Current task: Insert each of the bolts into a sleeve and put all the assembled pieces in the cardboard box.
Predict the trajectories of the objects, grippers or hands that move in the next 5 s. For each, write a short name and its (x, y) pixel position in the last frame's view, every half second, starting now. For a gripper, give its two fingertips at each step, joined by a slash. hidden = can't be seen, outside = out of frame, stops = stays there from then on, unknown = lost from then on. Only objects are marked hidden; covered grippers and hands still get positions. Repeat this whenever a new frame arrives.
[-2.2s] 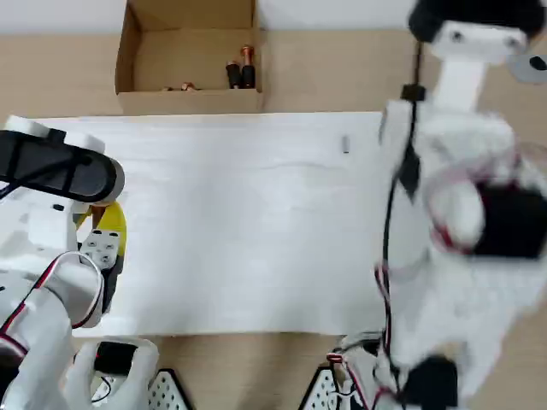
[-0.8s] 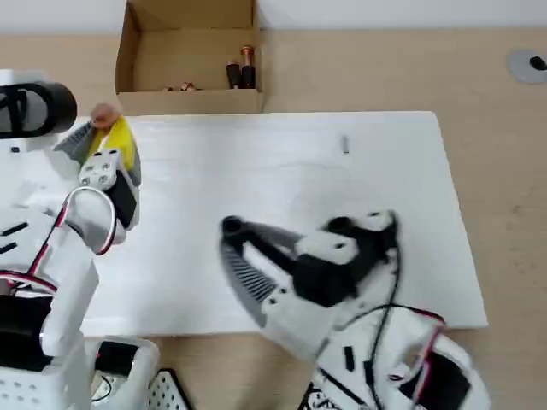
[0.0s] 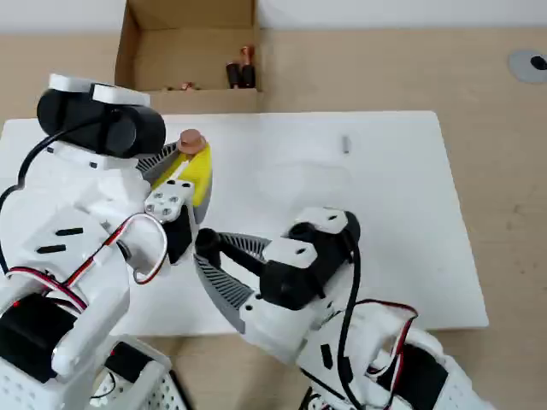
copper bolt: (198, 164) (199, 169) (197, 183) (203, 195) (186, 200) (189, 199) (191, 198) (194, 196) (203, 188) stops
black sleeve: (209, 247) (208, 247) (207, 249) (207, 254) (208, 233) (210, 229) (212, 226) (214, 222) stops
left gripper: (181, 144)/(207, 143) (181, 148)/(207, 147) (178, 163)/(205, 163) (183, 173)/(211, 174) (166, 179)/(196, 179) (168, 178)/(198, 179) (170, 178)/(200, 179) (172, 178)/(203, 179) (182, 167)/(210, 169) stops
right gripper: (195, 255)/(218, 234) (195, 256)/(217, 234) (193, 259)/(215, 237) (193, 263)/(215, 238) (193, 237)/(207, 213) (196, 235)/(209, 210) (199, 233)/(212, 208) (203, 231)/(215, 205) stops

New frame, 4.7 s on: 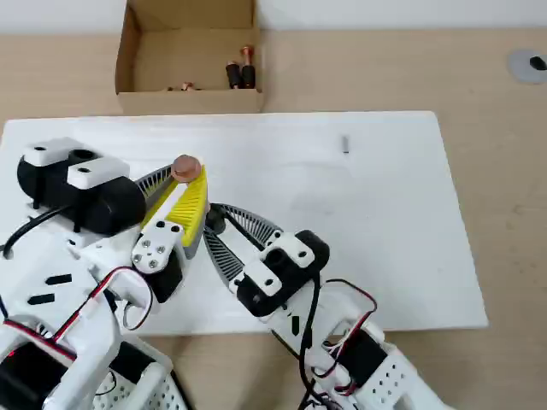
copper bolt: (196, 185) (202, 189) (205, 196) hidden (244, 190) (242, 90) hidden hidden hidden hidden hidden
black sleeve: (215, 221) (215, 223) (217, 223) (217, 225) (246, 201) hidden hidden hidden hidden hidden hidden
left gripper: (175, 166)/(203, 167) (184, 171)/(209, 171) (190, 179)/(220, 184) (179, 188)/(219, 194) (112, 179)/(121, 180) (96, 189)/(101, 190) (88, 221)/(93, 223) (95, 238)/(101, 240) (98, 242)/(104, 243) stops
right gripper: (204, 230)/(216, 203) (206, 232)/(219, 206) (207, 232)/(221, 205) (208, 234)/(223, 206) (233, 196)/(255, 180) (232, 113)/(250, 102) (221, 88)/(237, 81) (217, 81)/(232, 75) (217, 84)/(232, 79) (217, 89)/(234, 84) (228, 91)/(249, 84)

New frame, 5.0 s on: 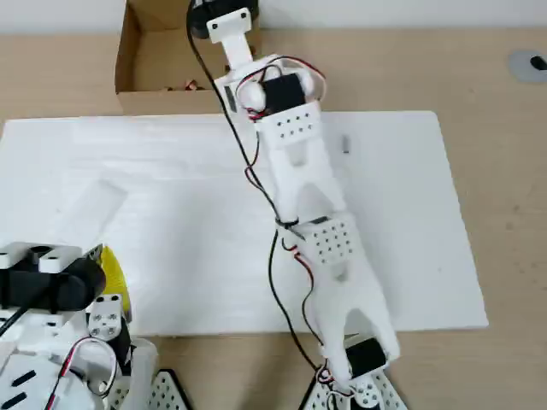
left gripper: (100, 245)/(106, 246) (110, 235)/(116, 235) (120, 232)/(127, 232) (130, 234)/(137, 234) (133, 236)/(140, 237) (134, 249)/(141, 249) (121, 261)/(128, 262) stops
right gripper: (228, 91)/(249, 84) (265, 94)/(286, 87) (294, 134)/(315, 128) (318, 197)/(337, 193) (322, 227)/(338, 224) (321, 238)/(333, 235) (321, 244)/(332, 242) stops

